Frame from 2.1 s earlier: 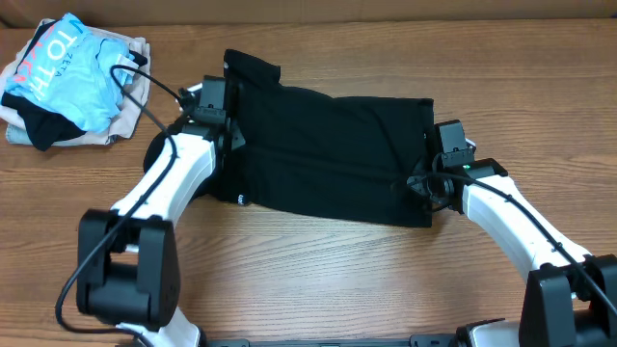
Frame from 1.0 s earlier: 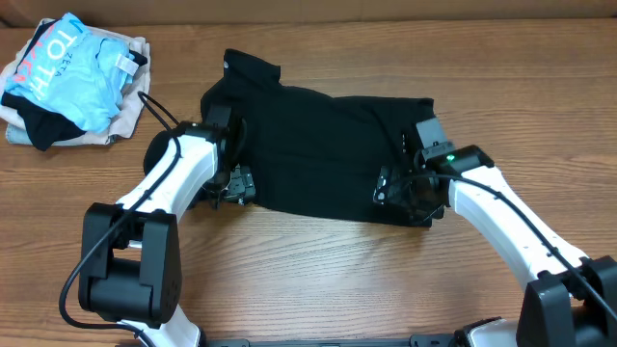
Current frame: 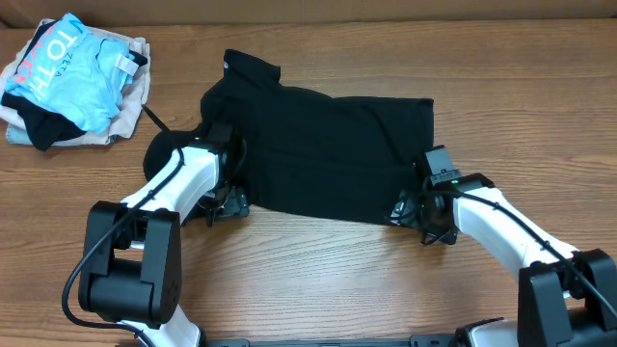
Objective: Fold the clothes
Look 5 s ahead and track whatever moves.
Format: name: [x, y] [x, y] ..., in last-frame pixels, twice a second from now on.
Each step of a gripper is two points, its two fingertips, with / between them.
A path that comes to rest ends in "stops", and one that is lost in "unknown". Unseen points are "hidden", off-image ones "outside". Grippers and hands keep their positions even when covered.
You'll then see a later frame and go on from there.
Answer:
black t-shirt: [299, 153] [299, 153] [299, 153] [299, 153] [299, 153] [298, 166] [297, 185] [297, 192] stops
robot's left gripper: [184, 225]/[229, 217] [182, 229]/[228, 222] [195, 178]/[242, 166] [209, 176]/[252, 168] [212, 188]/[254, 180] [210, 207]/[253, 198] [202, 237]/[247, 229] [198, 195]/[244, 185] [209, 91]/[259, 88] [204, 102]/[246, 97] [221, 105]/[257, 105]
robot's right gripper: [400, 218]/[435, 232] [414, 225]/[447, 240] [385, 177]/[419, 185] [372, 192]/[404, 196] [376, 206]/[409, 210] [382, 216]/[416, 223] [389, 247]/[422, 258] [385, 191]/[422, 201] [386, 166]/[425, 173] [389, 168]/[429, 174] [390, 165]/[430, 170]

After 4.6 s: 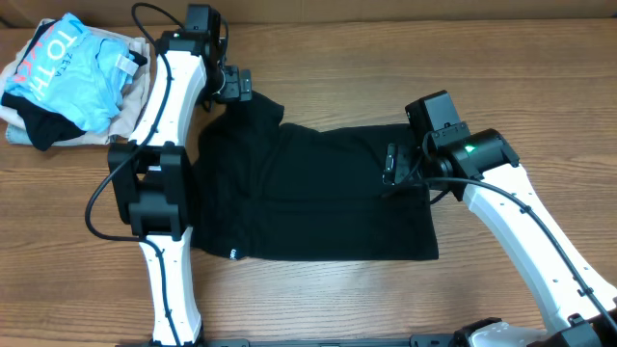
black t-shirt: [297, 192] [297, 192] [297, 192] [297, 192] [297, 191] [297, 189] [296, 189] [295, 190] [294, 197] [292, 206] [291, 207]
robot's left gripper: [204, 100]/[246, 95] [222, 104]/[257, 104] [240, 104]/[240, 104] [232, 91]/[232, 91] [230, 94]/[230, 94] [227, 100]/[227, 100] [219, 100]/[220, 100] [216, 97]/[216, 97] [212, 133]/[212, 133] [198, 185]/[198, 185] [173, 196]/[220, 197]
robot's right gripper: [389, 168]/[429, 173] [390, 165]/[430, 169] [388, 136]/[418, 140] [409, 123]/[434, 129] [405, 128]/[426, 134] [409, 119]/[419, 122] [416, 125]/[416, 125] [415, 132]/[415, 132] [421, 147]/[421, 147] [427, 189]/[436, 192] [417, 187]/[443, 196]

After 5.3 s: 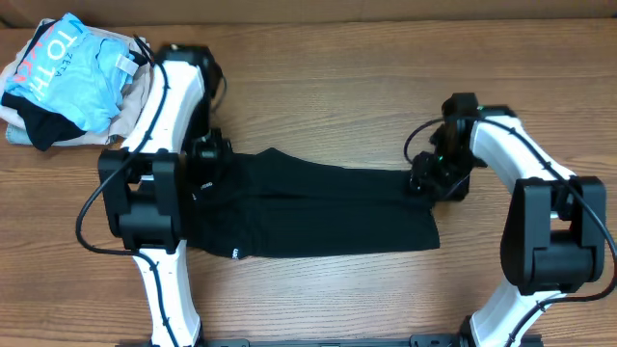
black t-shirt: [291, 207] [288, 208] [330, 205] [323, 204] [309, 204] [304, 204] stops
robot's left gripper: [169, 173]/[217, 170] [177, 97]/[227, 86] [170, 84]/[223, 74] [170, 83]/[223, 75] [170, 83]/[223, 75] [170, 83]/[223, 76] [178, 80]/[232, 75] [158, 163]/[213, 158] [176, 205]/[219, 196] [191, 210]/[230, 202] [197, 213]/[232, 205]
robot's right gripper: [408, 193]/[433, 201] [413, 209]/[415, 210] [467, 209]/[468, 210] [446, 189]/[447, 190] [365, 190]/[366, 190] [332, 193]/[347, 195] [373, 182]/[394, 185] [375, 181]/[422, 187] [374, 176]/[421, 181] [375, 173]/[423, 177] [374, 172]/[423, 176]

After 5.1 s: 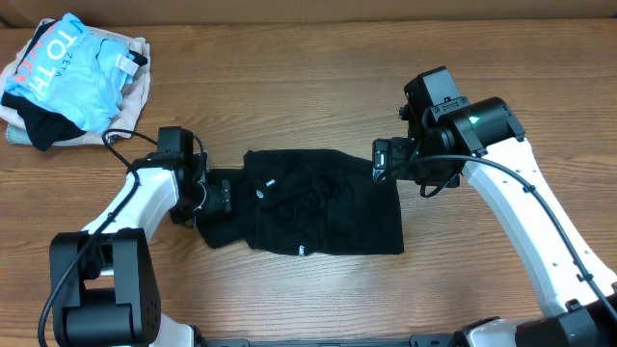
black t-shirt: [304, 204] [288, 205] [293, 207] [298, 209] [302, 208] [305, 207] [306, 207] [295, 203] [283, 192] [272, 180] [271, 180]
robot's left gripper: [198, 212]/[231, 205] [196, 210]/[196, 210] [191, 166]/[191, 166] [292, 171]/[292, 171] [331, 190]/[364, 206] [294, 162]/[341, 173] [273, 212]/[314, 224] [249, 227]/[293, 237] [221, 175]/[267, 183] [277, 164]/[320, 185] [270, 189]/[308, 210]
robot's right gripper: [374, 172]/[423, 176] [377, 171]/[419, 174] [377, 171]/[420, 175] [395, 168]/[437, 176] [435, 156]/[476, 173] [442, 155]/[483, 172] stops

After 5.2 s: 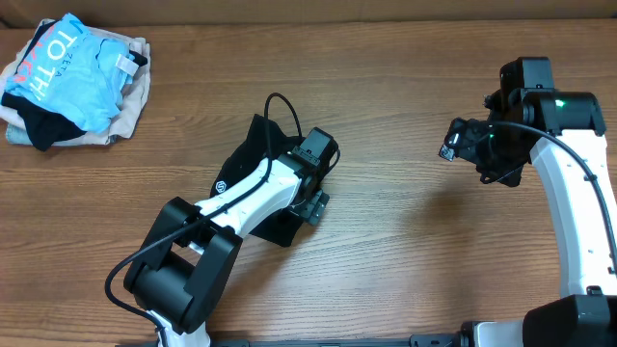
black t-shirt: [271, 180] [269, 179] [251, 147] [171, 81] [29, 29] [34, 29] [27, 38] [29, 49] [36, 60] [42, 71] [47, 71]
robot's left gripper: [271, 189]/[308, 209] [282, 198]/[284, 198] [259, 164]/[261, 165] [168, 63]/[171, 63] [9, 3]/[13, 3] [6, 24]/[9, 25] outside [25, 61]/[78, 69] [86, 56]/[131, 51] outside/[4, 8] [37, 96]/[78, 77]
robot's right gripper: [442, 154]/[483, 172] [441, 154]/[483, 172] [441, 154]/[484, 172] [439, 153]/[486, 174] [439, 151]/[486, 172] [439, 147]/[485, 166] [440, 145]/[484, 164] [437, 141]/[479, 160] stops

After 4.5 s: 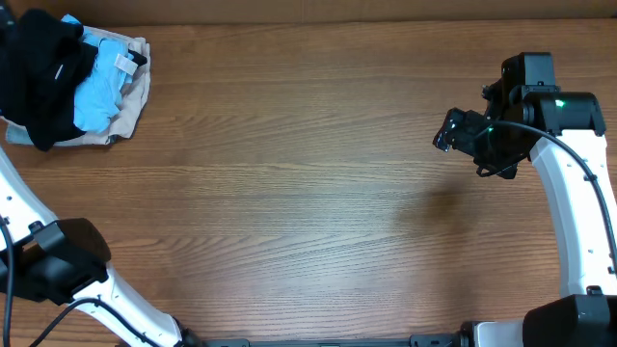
black t-shirt: [42, 71] [47, 71] [50, 71] [51, 77] [52, 82] stops
robot's left gripper: outside/[4, 8] [37, 96]/[78, 77] [38, 97]/[79, 78] [5, 11]/outside outside stops
robot's right gripper: [436, 142]/[478, 162] [436, 143]/[478, 162] [435, 142]/[479, 162] [464, 108]/[516, 130] [531, 85]/[598, 108] [541, 117]/[610, 132] [556, 100]/outside [522, 120]/[585, 130] [463, 156]/[510, 156] [447, 187]/[491, 188] [432, 197]/[478, 195]

